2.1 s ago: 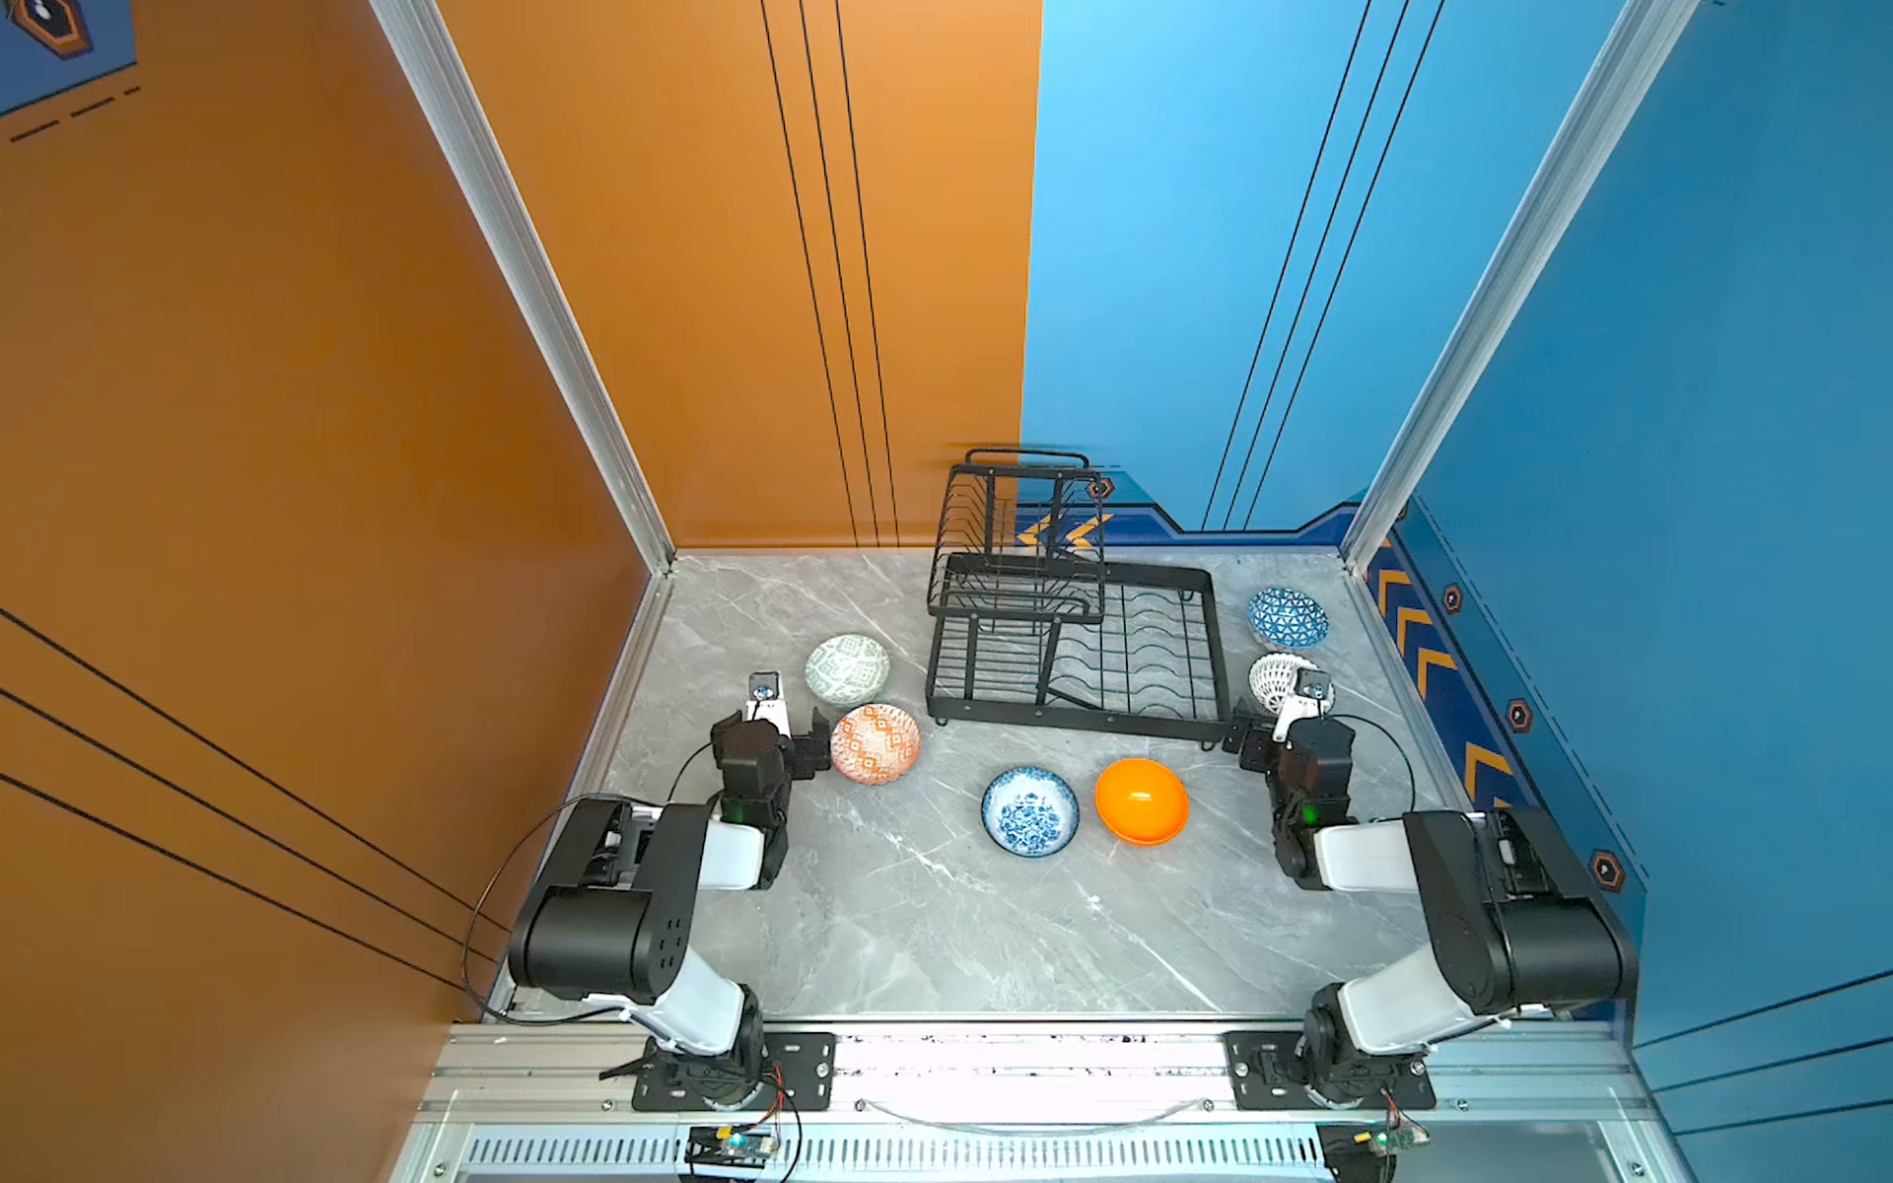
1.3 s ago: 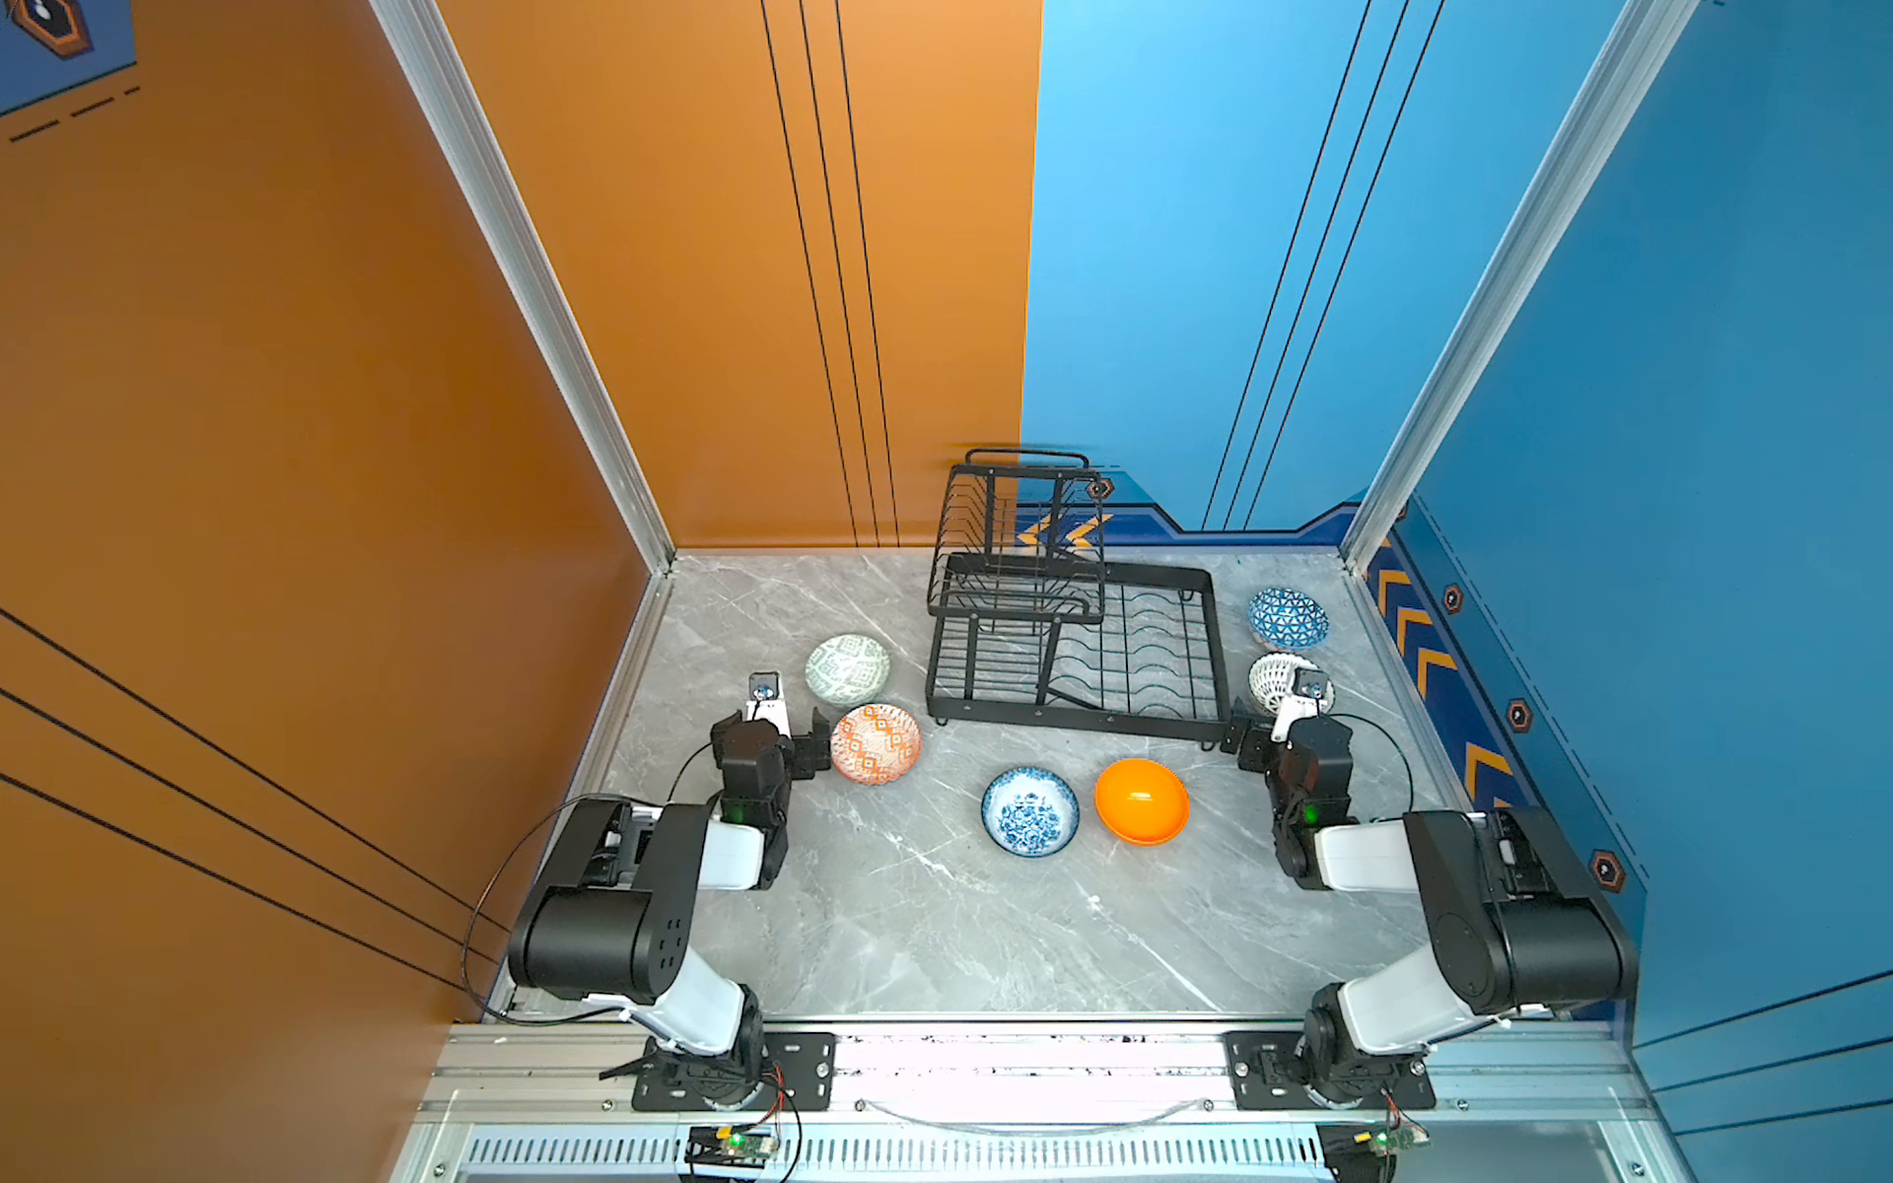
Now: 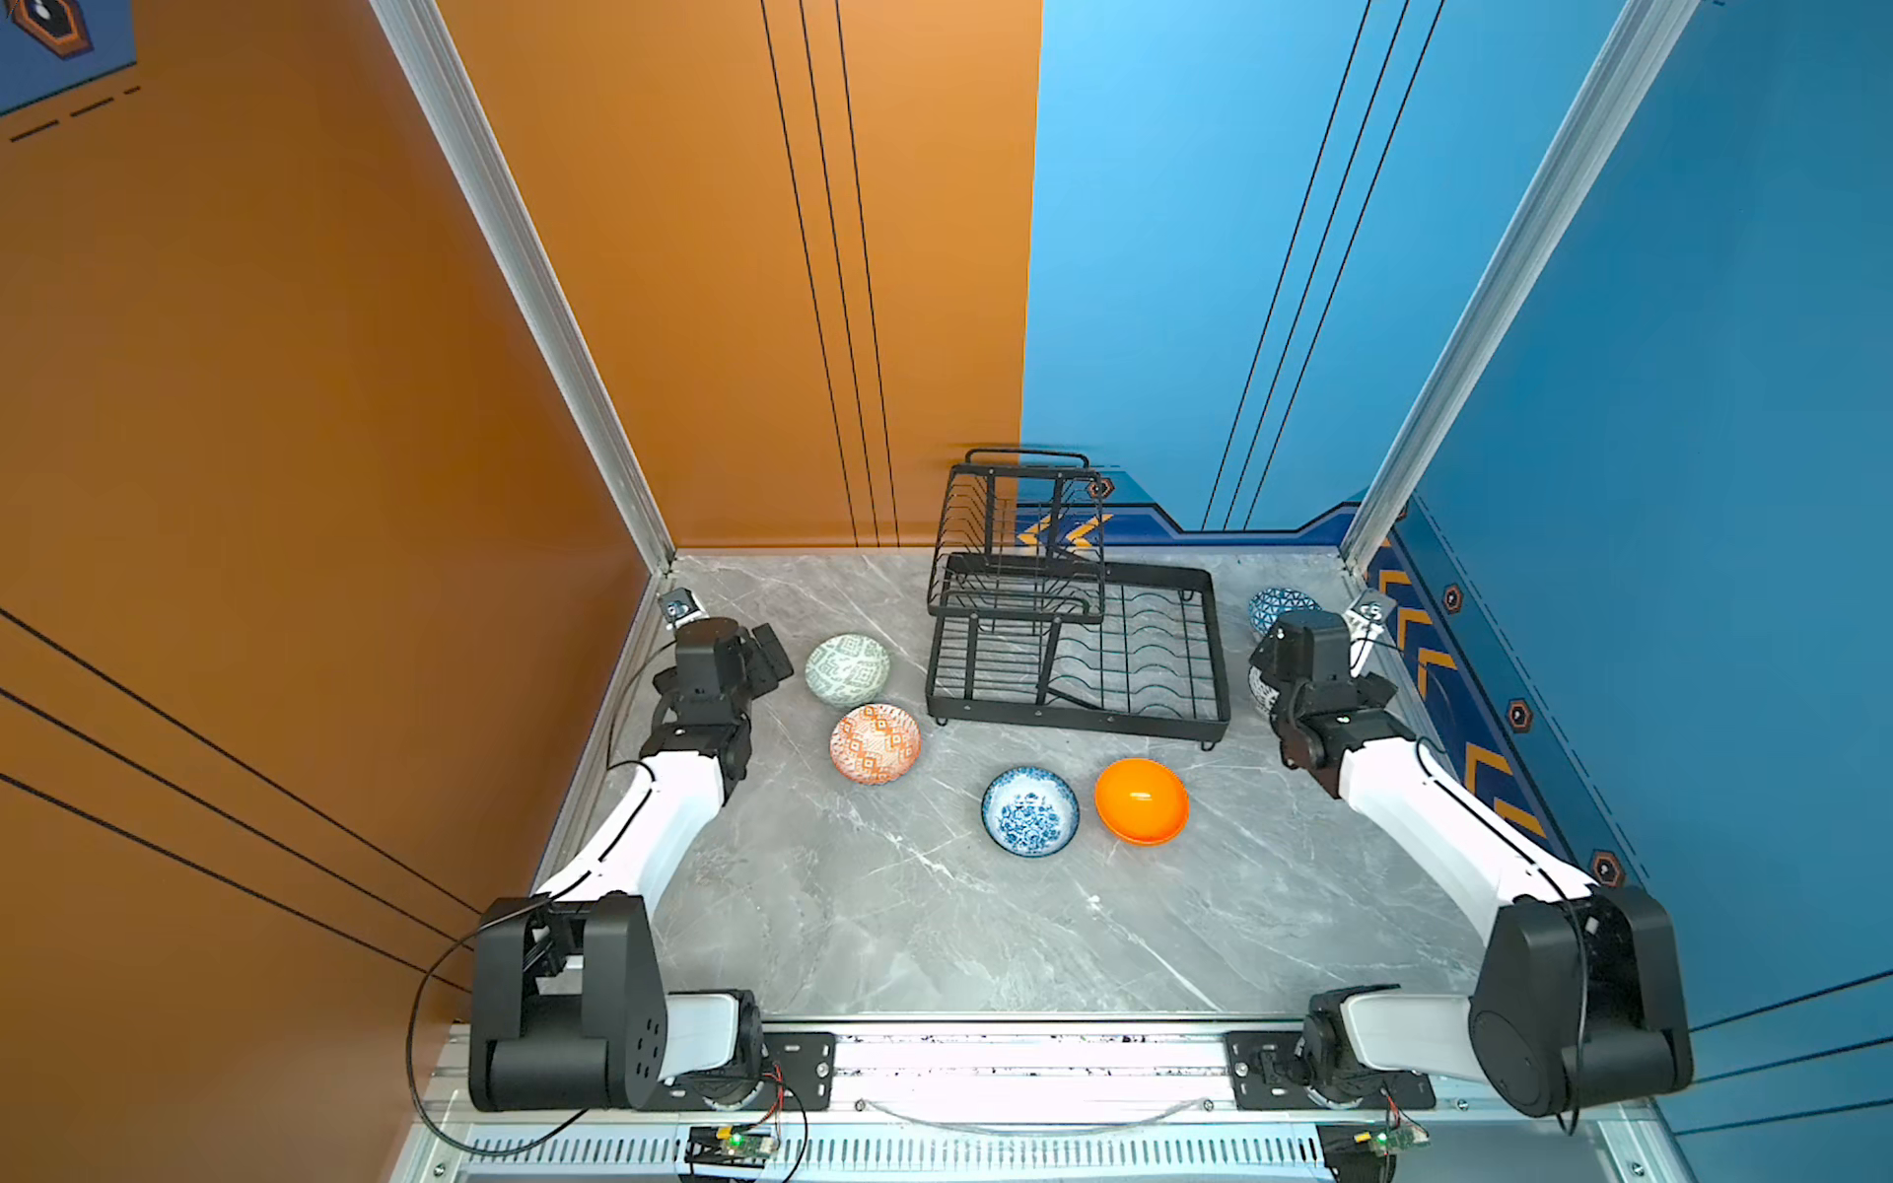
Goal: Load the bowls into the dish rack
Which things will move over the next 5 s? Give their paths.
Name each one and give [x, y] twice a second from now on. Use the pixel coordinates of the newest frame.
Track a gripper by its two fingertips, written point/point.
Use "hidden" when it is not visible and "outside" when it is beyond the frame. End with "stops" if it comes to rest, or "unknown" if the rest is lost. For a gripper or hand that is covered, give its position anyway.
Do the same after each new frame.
robot's left gripper: [694, 668]/[762, 635] [768, 685]/[823, 643] [792, 712]/[850, 675] [792, 717]/[851, 685] [790, 705]/[850, 674] [788, 699]/[849, 668] [787, 701]/[848, 669] [787, 703]/[848, 670] [785, 724]/[847, 689] [784, 724]/[846, 690] [780, 702]/[833, 671]
robot's right gripper: [1291, 634]/[1363, 678] [1280, 605]/[1345, 657] [1225, 597]/[1290, 641] [1189, 647]/[1253, 683] [1185, 679]/[1236, 704] [1203, 708]/[1226, 715] [1202, 701]/[1205, 701] [1195, 686]/[1198, 686] [1191, 681]/[1194, 680] [1181, 678]/[1211, 673] [1141, 637]/[1210, 638]

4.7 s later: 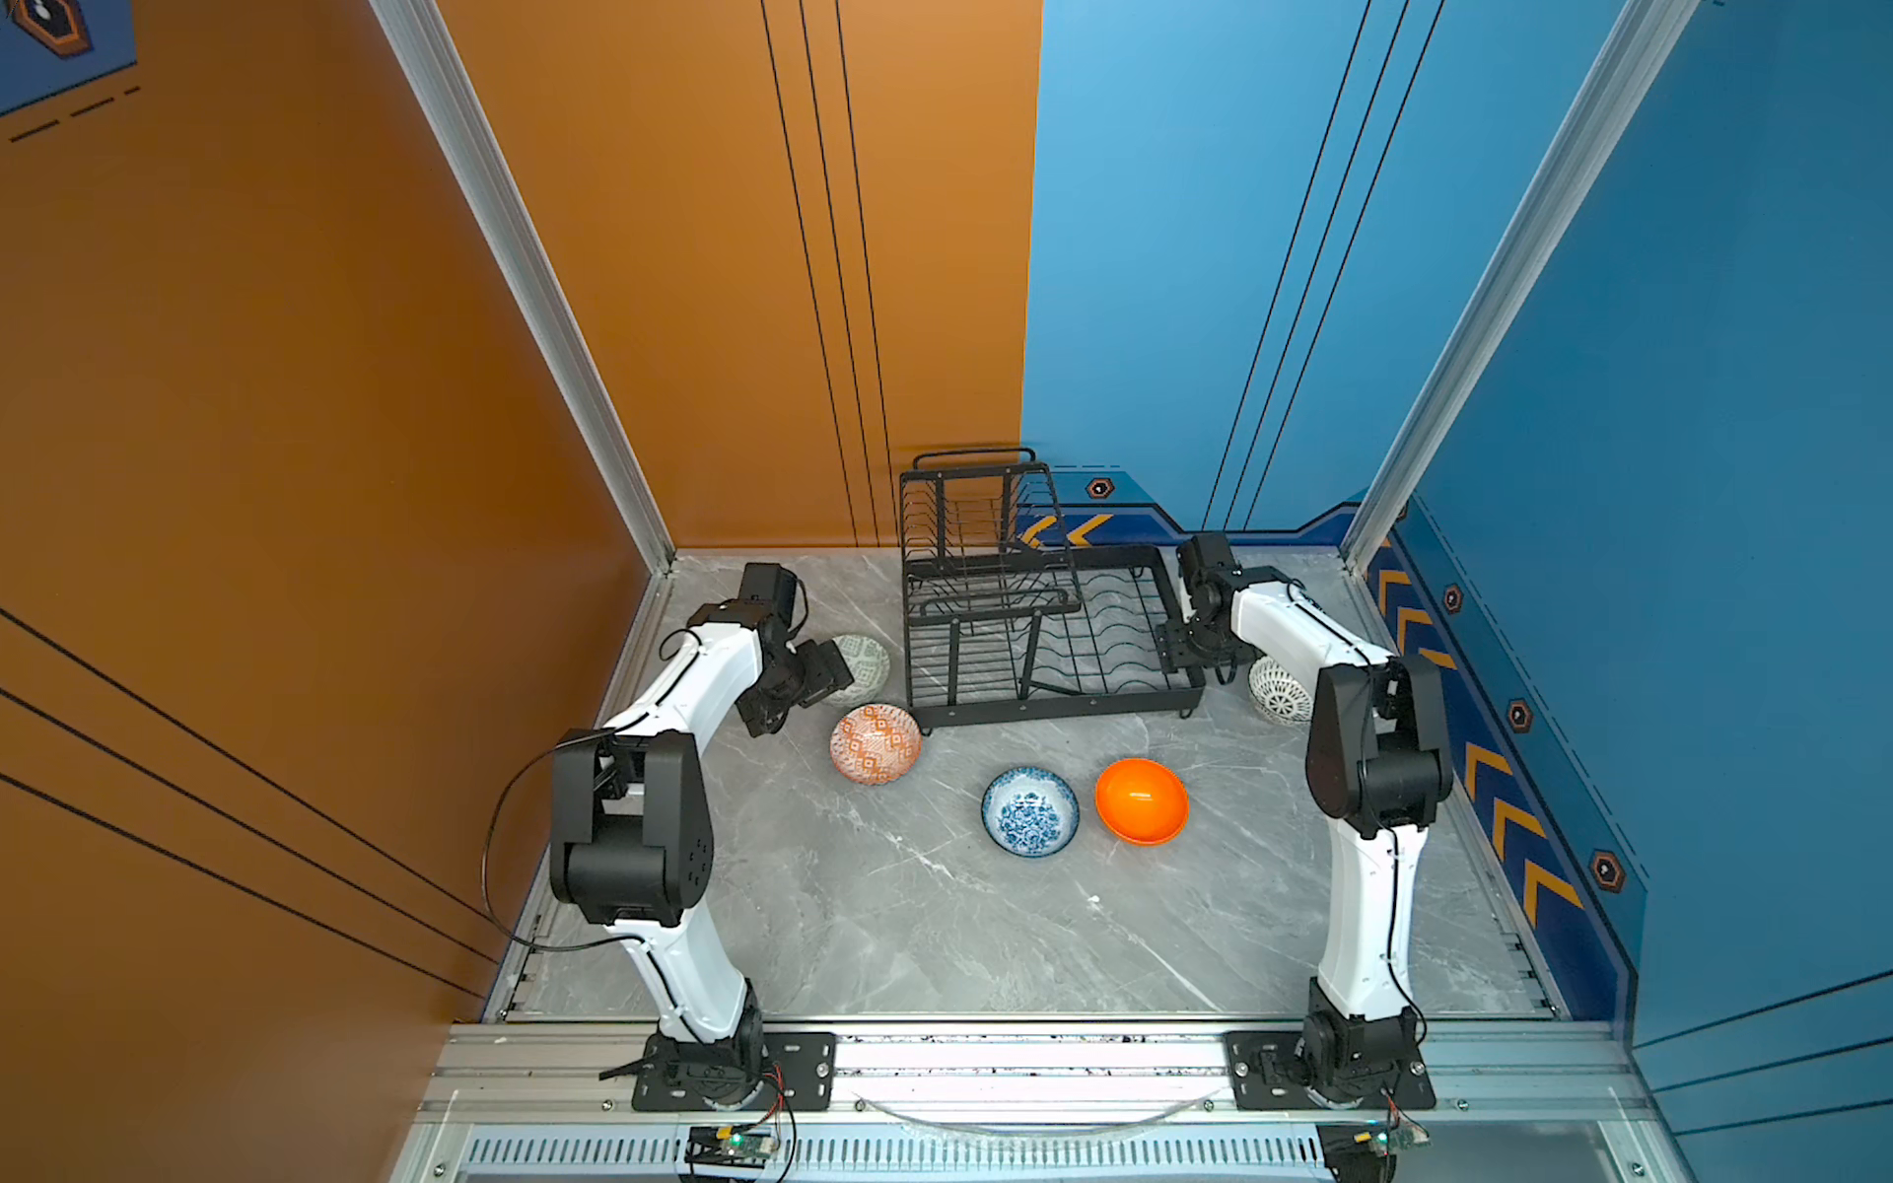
pale green patterned bowl: [846, 668] [849, 668] [851, 667] [842, 652] [799, 574] [855, 405] [1059, 405] [1115, 425] [1156, 451] [1173, 467] [1182, 464]
robot's left gripper: [780, 721]/[842, 686] [787, 704]/[829, 679] [804, 701]/[830, 685] [812, 685]/[815, 683] [767, 596]/[770, 594] [818, 424]/[822, 422] [1009, 402]/[1013, 402] [1073, 415]/[1077, 416] [1115, 459]/[1120, 460] [1119, 453]/[1123, 454] [1135, 451]/[1140, 452]
robot's right gripper: [1169, 662]/[1222, 656] [1155, 615]/[1224, 627] [1169, 557]/[1238, 586] [1162, 523]/[1227, 558] [1143, 502]/[1203, 541] [1164, 450]/[1216, 501] [1189, 404]/[1220, 472] [1223, 349]/[1229, 433] [1195, 350]/[1191, 423] [1182, 400]/[1182, 454] [1186, 410]/[1185, 441]

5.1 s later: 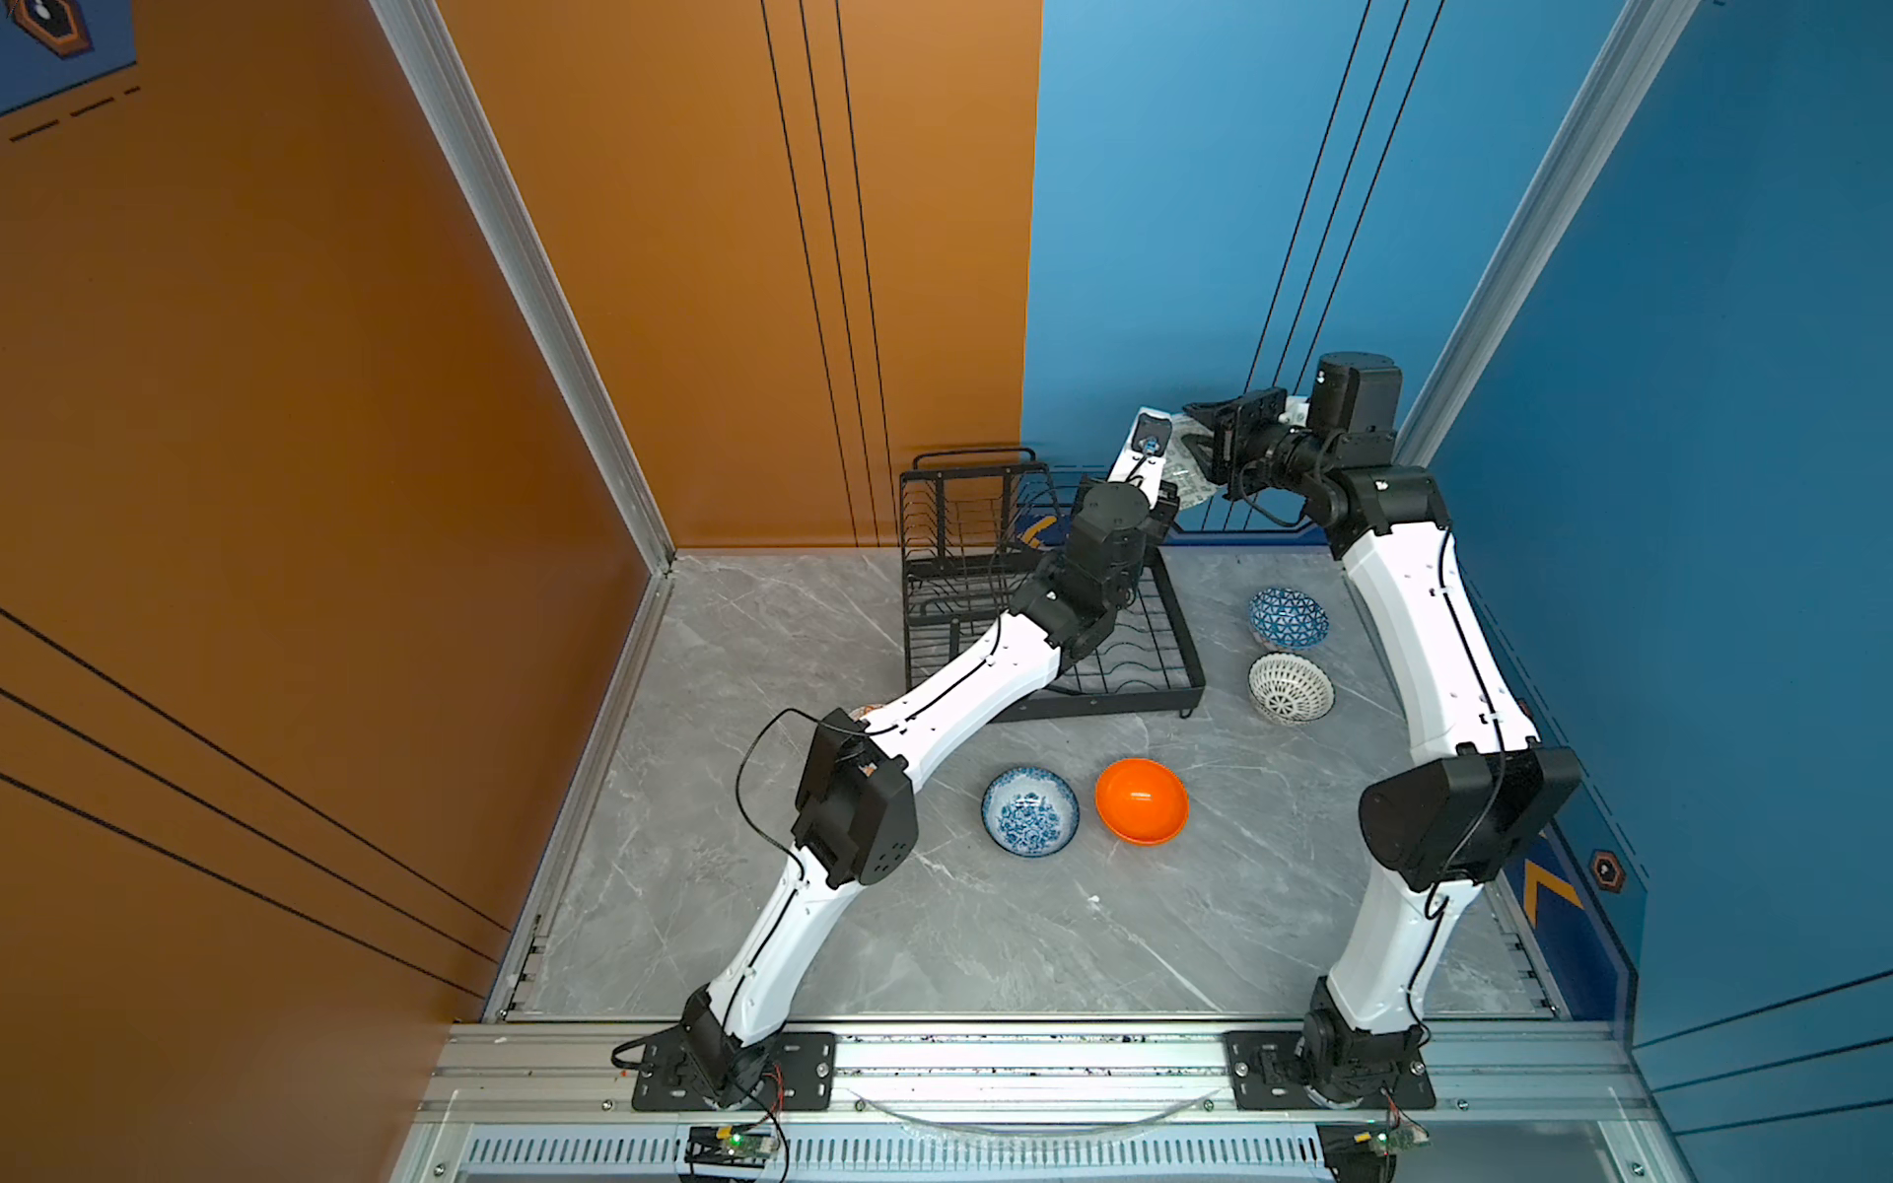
pale green patterned bowl: [1183, 461] [1183, 464] [1198, 481] [1184, 529] [1130, 583] [1087, 578] [1052, 570] [1033, 564] stops
robot's left gripper: [1135, 447]/[1140, 448] [1134, 454]/[1143, 456] [1071, 423]/[1160, 441] [998, 427]/[1086, 440] [973, 493]/[1050, 490] [959, 511]/[1033, 503] [955, 512]/[1028, 504] [946, 520]/[1017, 511] stops
robot's right gripper: [1187, 409]/[1186, 436] [1179, 415]/[1178, 418] [1211, 426]/[1210, 430] [1182, 497]/[1182, 499] [1125, 539]/[1126, 541] [1078, 552]/[1079, 554] [1041, 535]/[1041, 537] [1020, 540]/[1020, 543] [1016, 529]/[1016, 531] [1024, 526]/[1024, 528] [1026, 542]/[1026, 544]

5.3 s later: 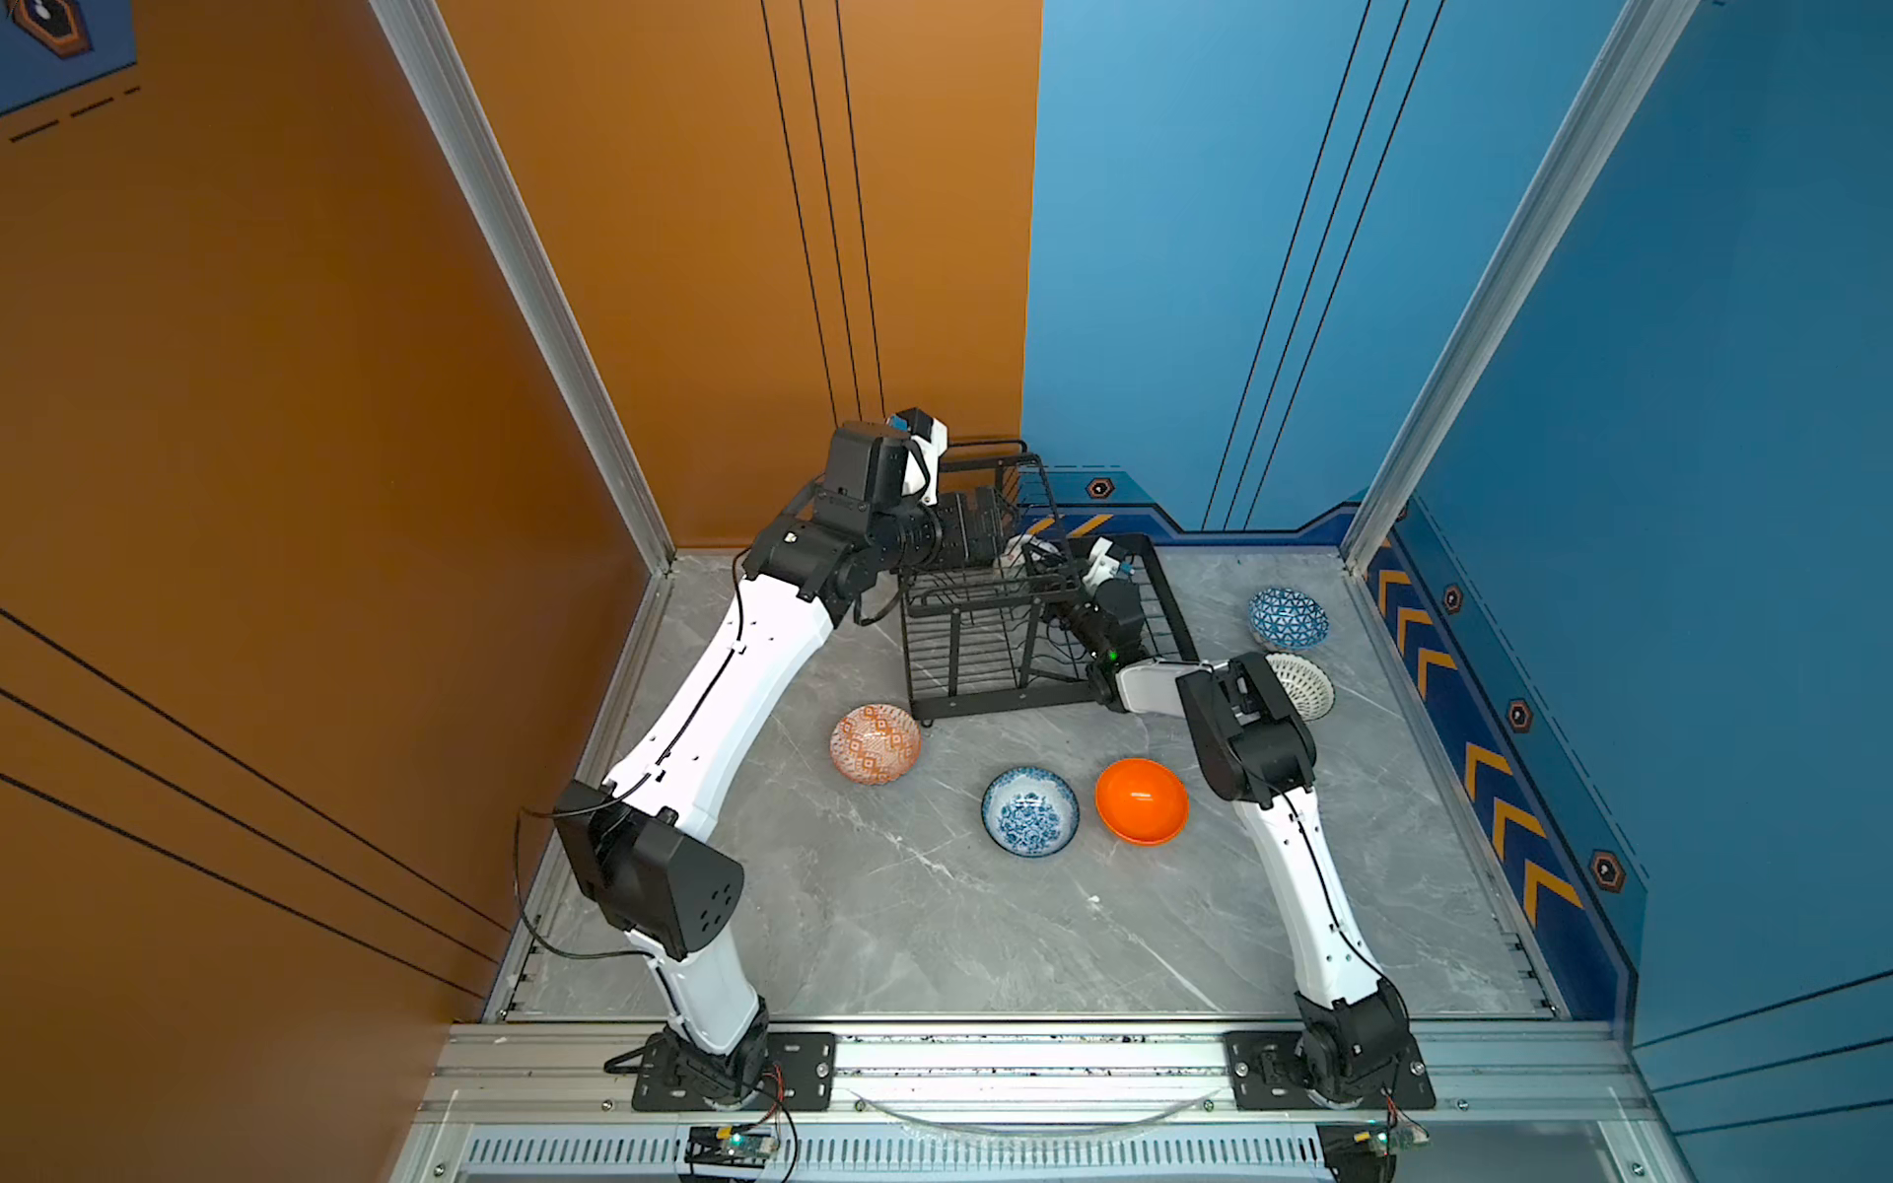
robot's left gripper: [947, 528]/[1016, 516] [948, 528]/[1017, 517] [944, 533]/[1011, 521] [944, 533]/[1011, 522] [947, 536]/[1014, 525] [965, 545]/[1031, 535] [970, 549]/[1035, 539] [975, 557]/[1041, 547] [978, 565]/[1044, 555] [985, 575]/[1052, 568] [973, 585]/[1041, 579]

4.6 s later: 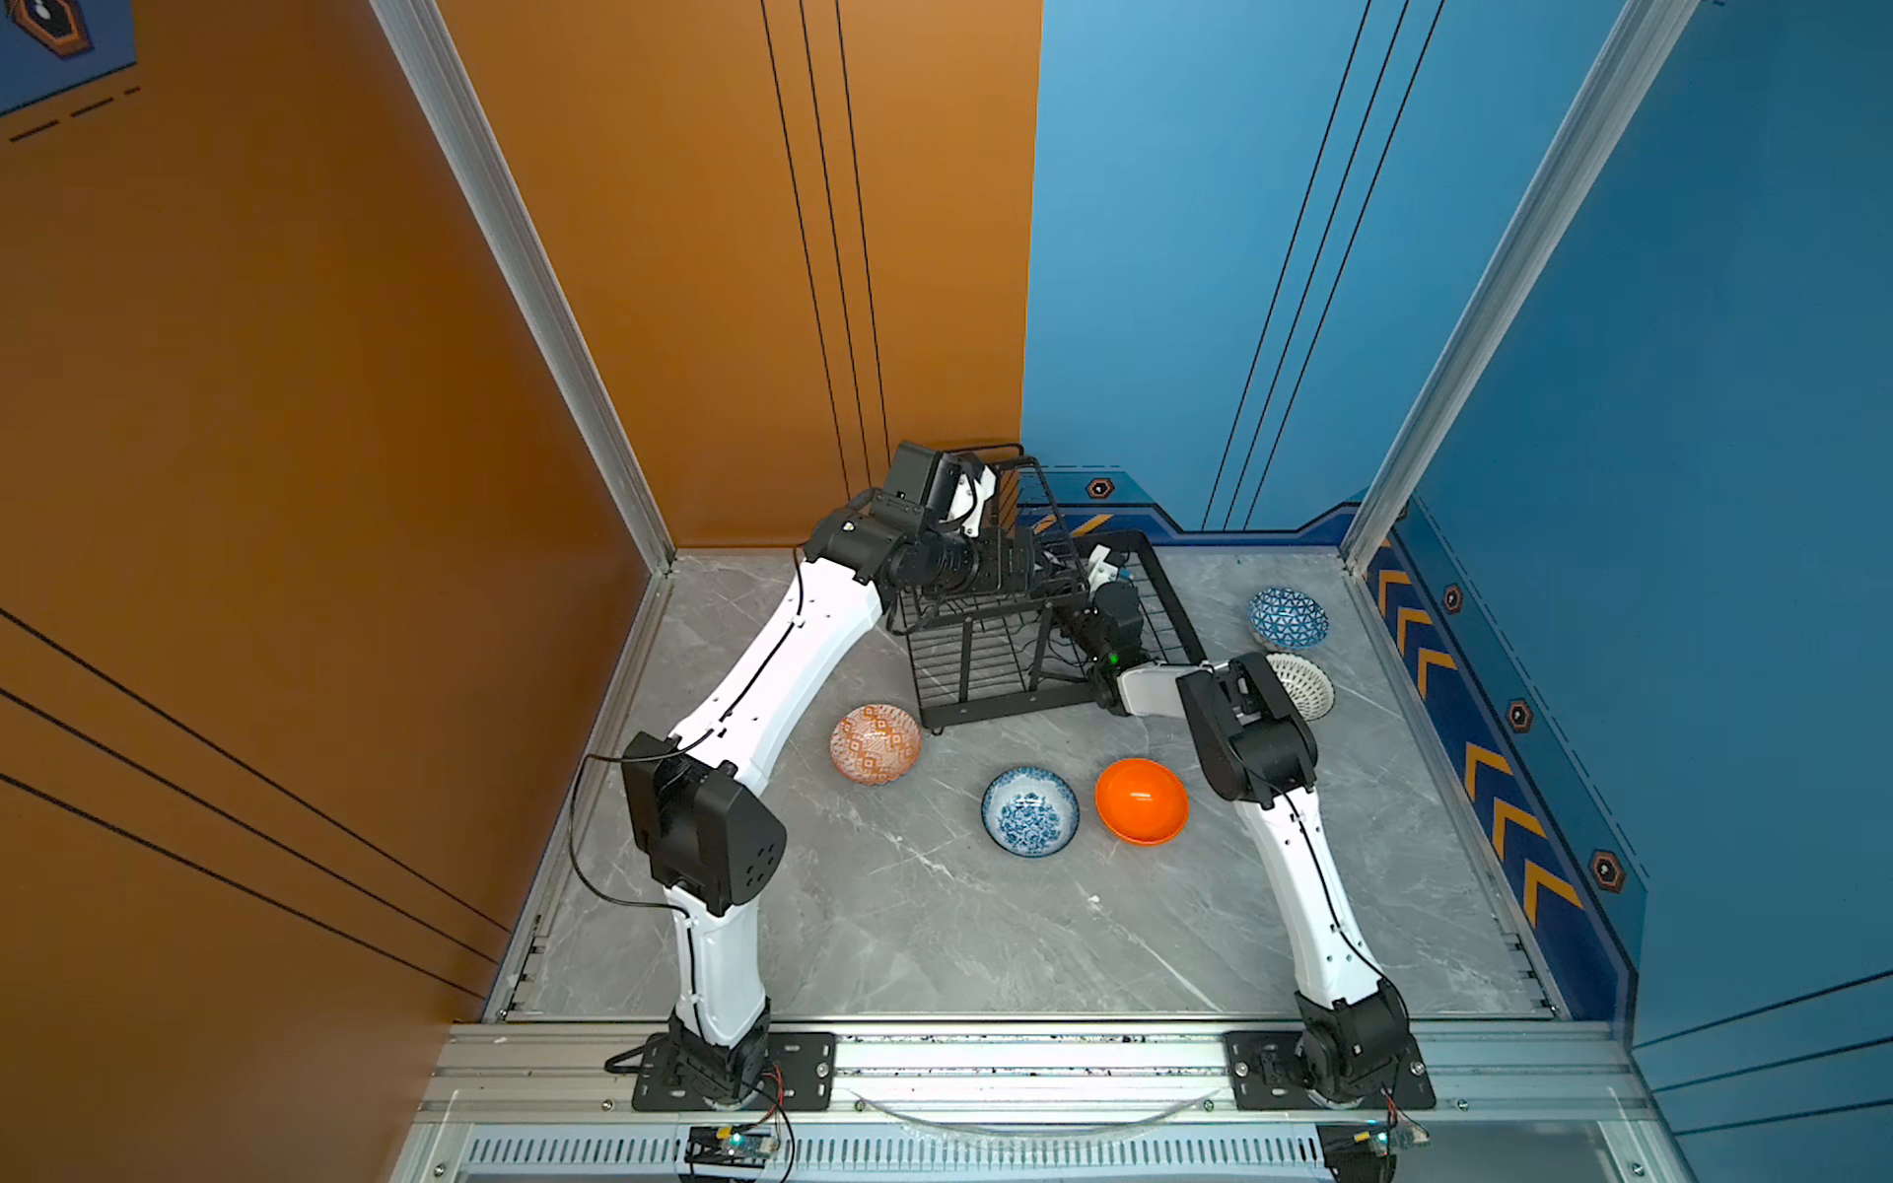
red and white patterned bowl: [872, 742] [872, 742] [872, 742] [872, 742] [872, 742] [872, 742] [872, 742] [874, 742] [876, 733] [851, 657] [847, 499]
robot's left gripper: [983, 578]/[1049, 570] [972, 585]/[1040, 579] [965, 575]/[1034, 569] [941, 553]/[1011, 544] [806, 627]/[858, 579] [823, 733]/[876, 684] [832, 779]/[876, 748] [847, 783]/[868, 769] [852, 777]/[855, 775] [822, 690]/[826, 687] [788, 518]/[792, 516]
robot's right gripper: [1025, 558]/[1025, 560] [1025, 556]/[1025, 564] [1044, 533]/[1048, 564] [1100, 498]/[1106, 548] [1139, 516]/[1177, 562] [1157, 549]/[1220, 581] [1155, 559]/[1222, 585] [1140, 538]/[1204, 563] [1127, 490]/[1187, 518] [1070, 486]/[1127, 509] [1040, 482]/[1097, 500]

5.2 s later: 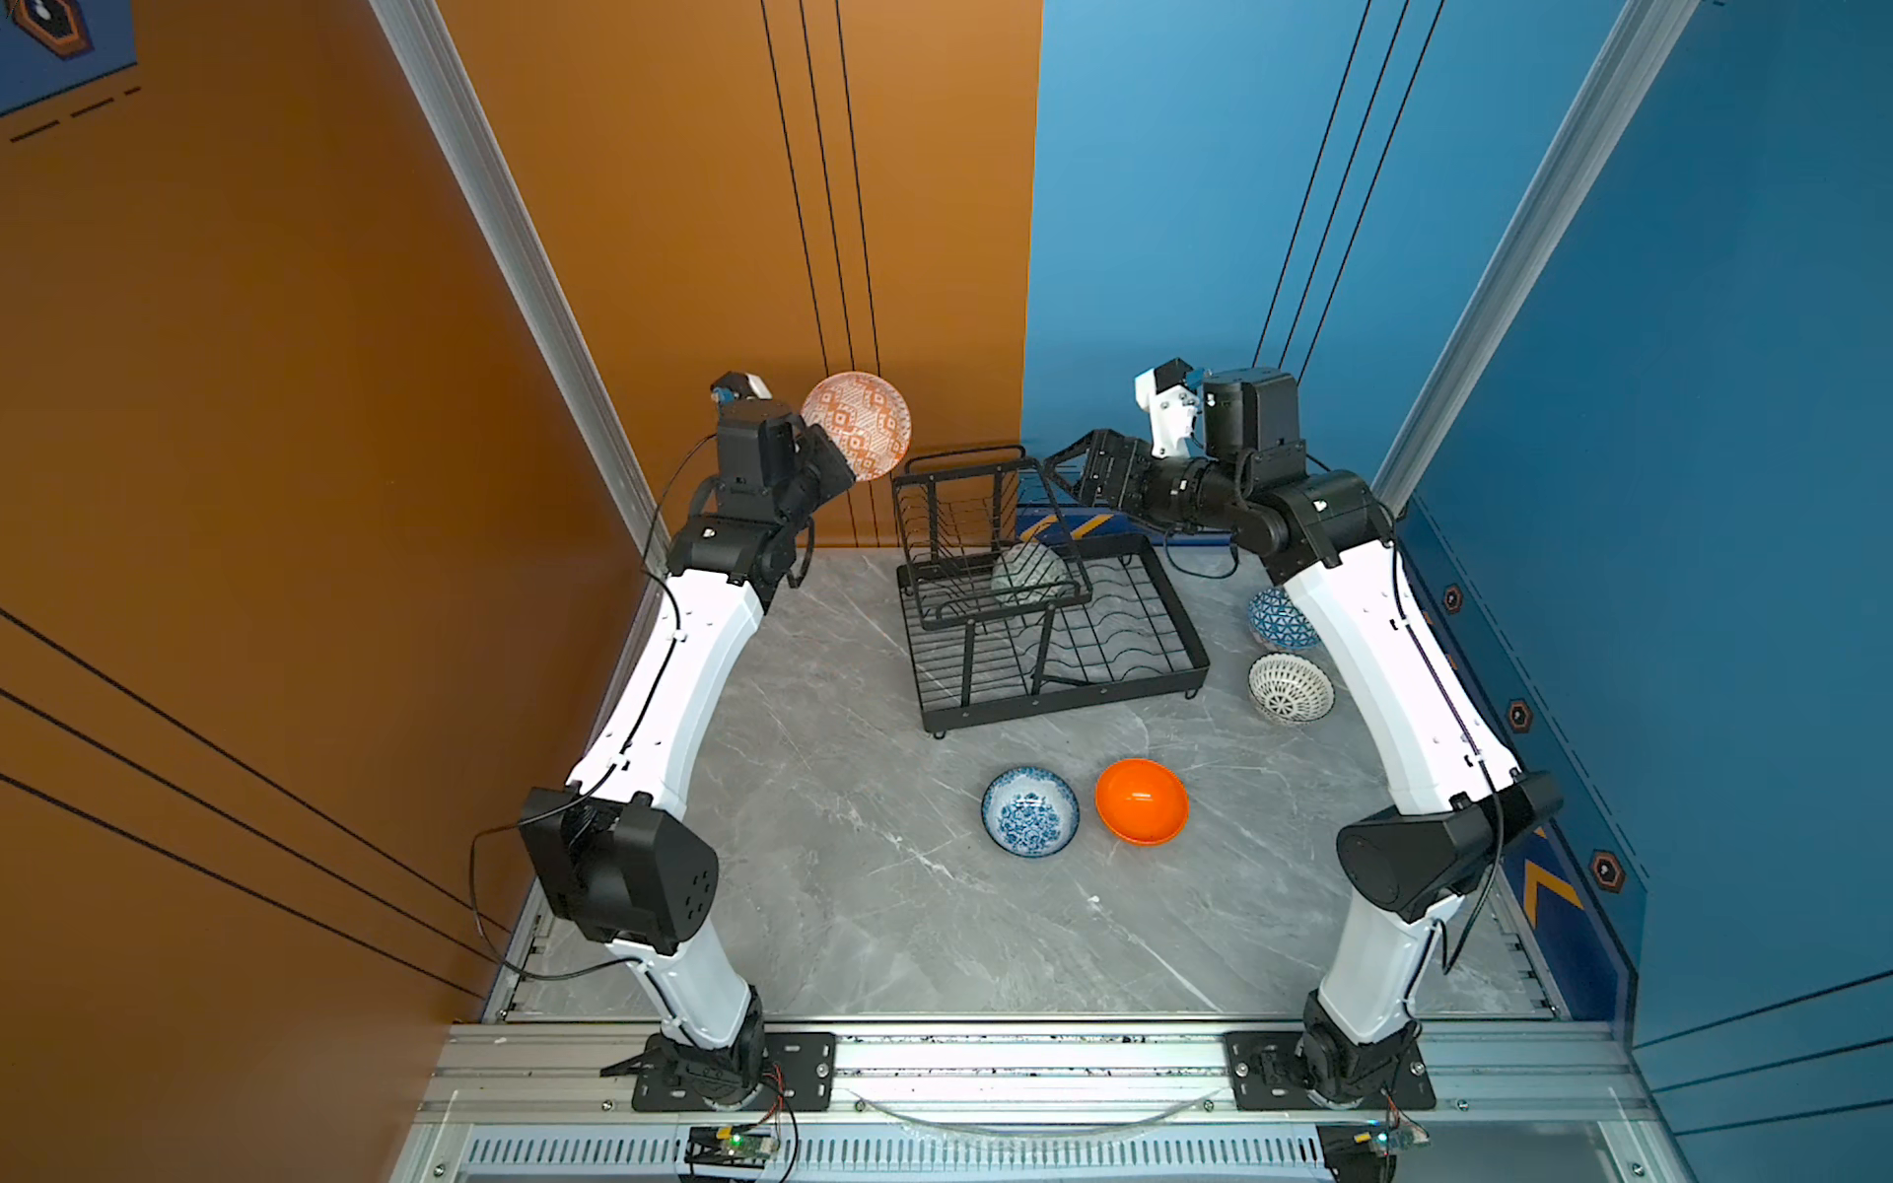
red and white patterned bowl: [855, 426] [1011, 413] [1094, 410] [1126, 423] [1142, 435] [1142, 440] [1153, 441] [1190, 434] [1186, 500] [1152, 555] [1097, 586]
robot's left gripper: [824, 448]/[828, 446] [985, 413]/[989, 413] [1047, 406]/[1051, 406] [1081, 422]/[1085, 421] [1101, 431]/[1105, 432] [1101, 438]/[1106, 438] [1081, 436]/[1126, 436] [1038, 428]/[1121, 421] [1023, 469]/[1100, 470] [993, 520]/[1066, 526] [958, 522]/[1032, 525]
robot's right gripper: [1047, 466]/[1103, 492] [1119, 395]/[1147, 463] [1171, 350]/[1165, 436] [1169, 345]/[1152, 415] [1158, 371]/[1148, 407] [1150, 388]/[1147, 397] [1161, 391]/[1160, 398] [1208, 379]/[1206, 385] [1186, 464]/[1186, 470] [1147, 507]/[1148, 512] [1080, 557]/[1081, 561]

